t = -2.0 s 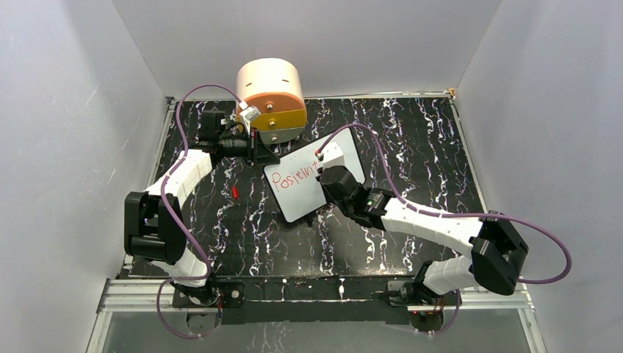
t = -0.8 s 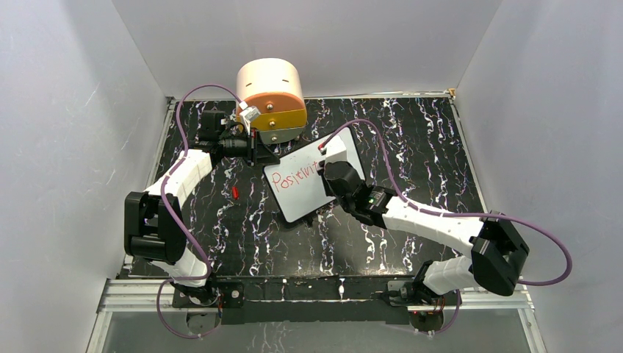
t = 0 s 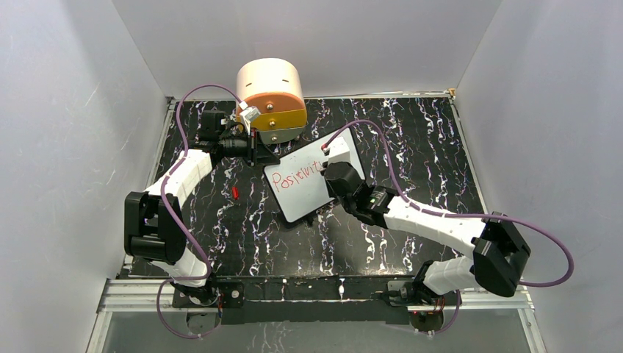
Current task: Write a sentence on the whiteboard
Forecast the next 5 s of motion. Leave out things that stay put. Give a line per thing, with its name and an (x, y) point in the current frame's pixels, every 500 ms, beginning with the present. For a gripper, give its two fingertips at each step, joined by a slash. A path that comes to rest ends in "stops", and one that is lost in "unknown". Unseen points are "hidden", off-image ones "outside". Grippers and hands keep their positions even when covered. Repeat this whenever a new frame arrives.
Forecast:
red whiteboard marker: (325, 170) (326, 169) (325, 170) (325, 171) (329, 172) (333, 174) (333, 178) (316, 197) (301, 209) (295, 209) hidden
robot's right gripper: (330, 175)/(332, 174) (330, 170)/(333, 169) (329, 171)/(332, 170) (329, 179)/(332, 178) (329, 183)/(331, 182) (333, 181)/(336, 180) (335, 183)/(338, 182) (319, 198)/(321, 196) (306, 209)/(308, 207) stops

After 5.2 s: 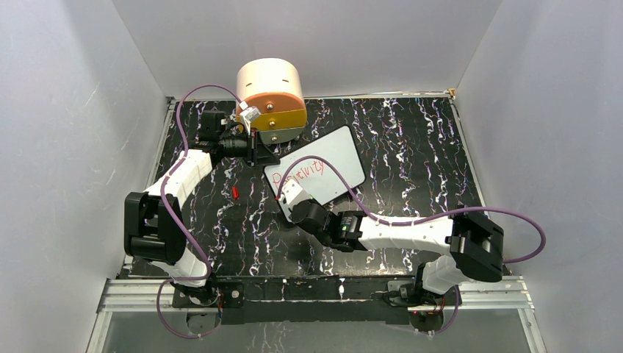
robot's right gripper: (306, 210)/(307, 208) (307, 210)/(309, 208) (306, 206)/(308, 204) (306, 206)/(308, 204) (309, 209)/(311, 207) (309, 208)/(311, 206) (308, 205)/(310, 203) (308, 201)/(310, 199) (308, 197)/(310, 196) (309, 198)/(311, 196) (313, 201)/(315, 199)

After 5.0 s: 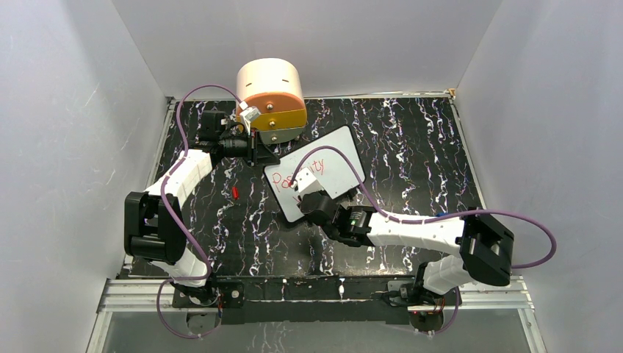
red whiteboard marker: (302, 203) (301, 203) (301, 204) (301, 204) (303, 200) (303, 200) (303, 202) (303, 200) (304, 199) (307, 198) (314, 196)

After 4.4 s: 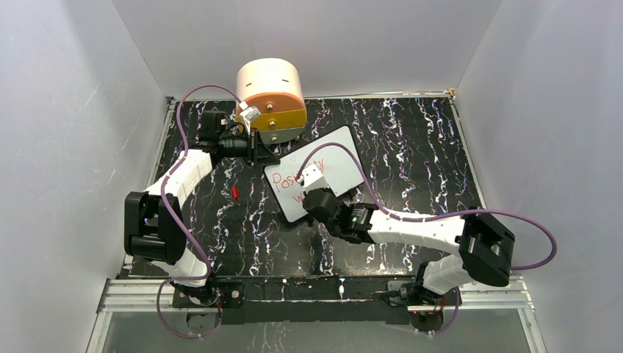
red whiteboard marker: (306, 198) (313, 196) (320, 194) (318, 194) (315, 194) stops

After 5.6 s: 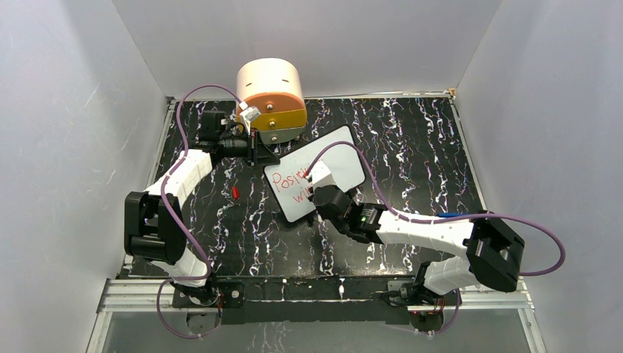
red whiteboard marker: (312, 194) (314, 194) (315, 195) (318, 193) stops
robot's right gripper: (319, 196)/(321, 195) (323, 198)/(325, 197) (323, 201)/(325, 199) (325, 195)/(328, 193) (330, 191)/(333, 189) (330, 191)/(333, 190) (330, 190)/(332, 189) (329, 190)/(331, 189) (327, 192)/(329, 190) stops

